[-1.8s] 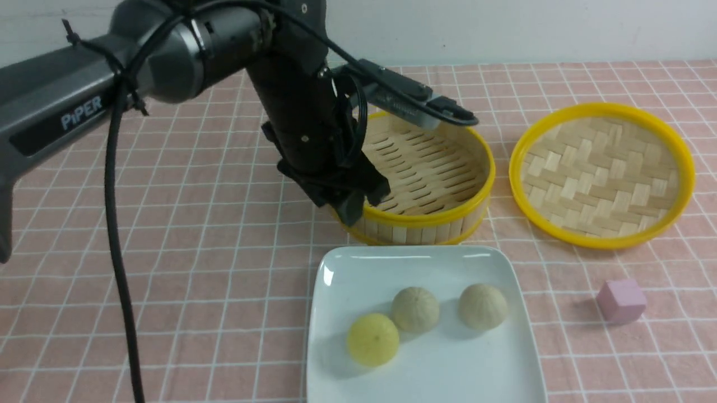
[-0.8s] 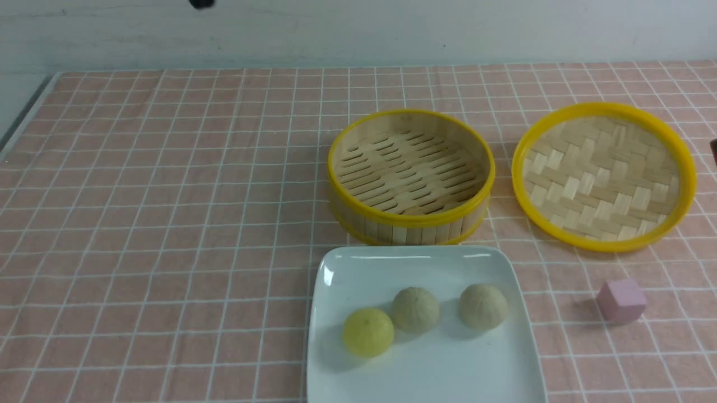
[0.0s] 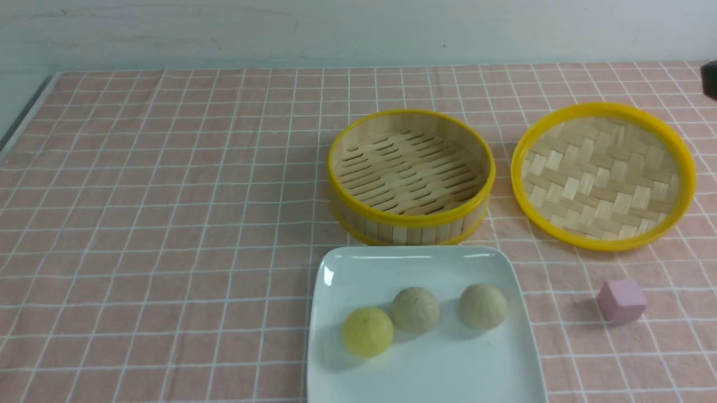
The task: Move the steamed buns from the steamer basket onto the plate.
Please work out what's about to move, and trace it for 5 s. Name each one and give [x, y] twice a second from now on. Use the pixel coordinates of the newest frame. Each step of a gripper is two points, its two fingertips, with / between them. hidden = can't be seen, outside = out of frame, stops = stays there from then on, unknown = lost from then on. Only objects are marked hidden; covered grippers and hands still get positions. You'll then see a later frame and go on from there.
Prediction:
robot's right gripper: [713, 68]/outside outside outside outside outside outside outside outside stops

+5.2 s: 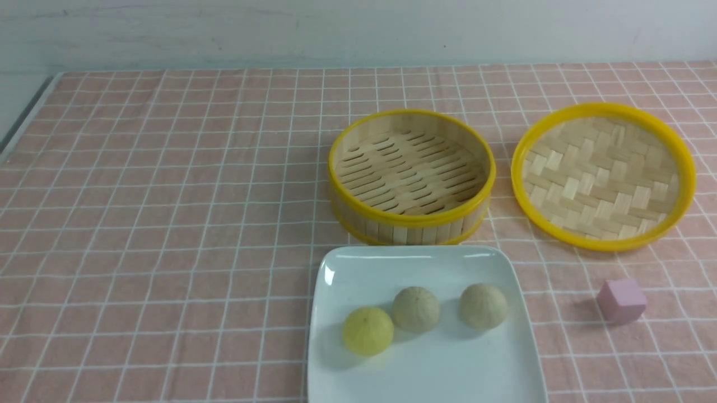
robot's left gripper: outside outside/[260, 0] [55, 244]/[84, 240] outside outside outside outside outside stops

